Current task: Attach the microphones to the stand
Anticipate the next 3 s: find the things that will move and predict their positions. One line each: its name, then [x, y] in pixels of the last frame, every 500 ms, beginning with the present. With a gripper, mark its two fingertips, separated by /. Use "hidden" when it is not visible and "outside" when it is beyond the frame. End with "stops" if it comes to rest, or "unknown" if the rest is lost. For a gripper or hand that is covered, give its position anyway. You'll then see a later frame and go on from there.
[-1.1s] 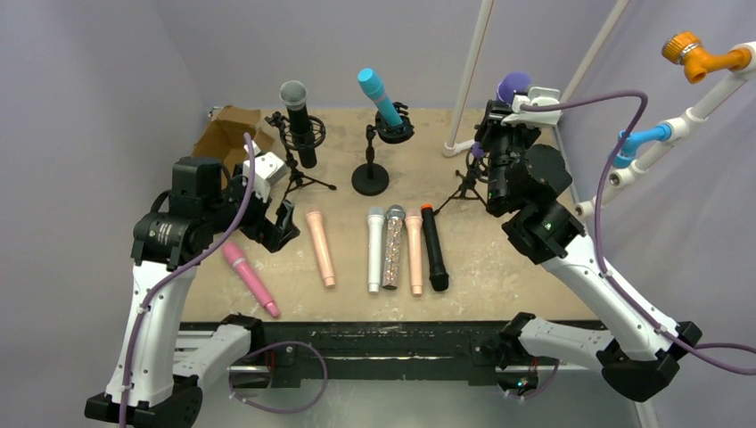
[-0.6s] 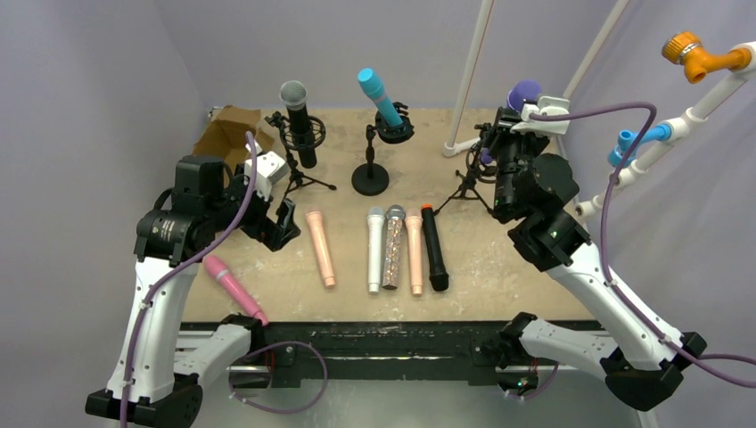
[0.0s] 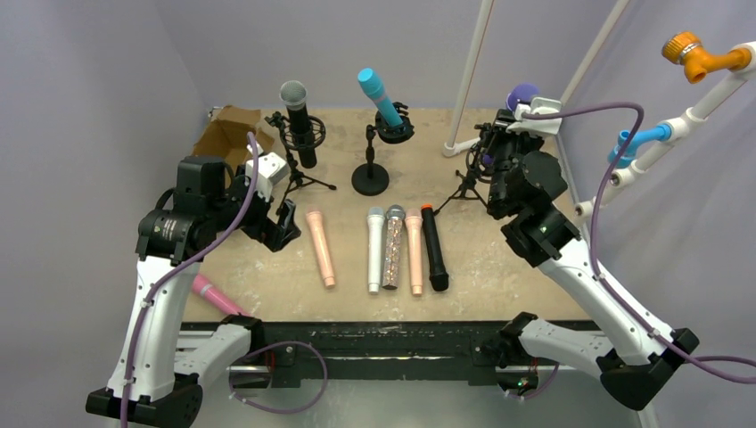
purple microphone: [507, 127] [495, 144] [487, 166] stops
robot's left gripper: [271, 206]/[300, 231] [269, 206]/[299, 230] [262, 209]/[293, 229] [253, 221]/[286, 232] [261, 207]/[294, 217] [262, 198]/[293, 204] [259, 195]/[291, 200]
robot's right gripper: [503, 110]/[521, 113] [487, 126]/[512, 130] [479, 151]/[521, 157] [473, 210]/[509, 218] [487, 211]/[521, 223] [505, 196]/[536, 214] [494, 183]/[526, 196]

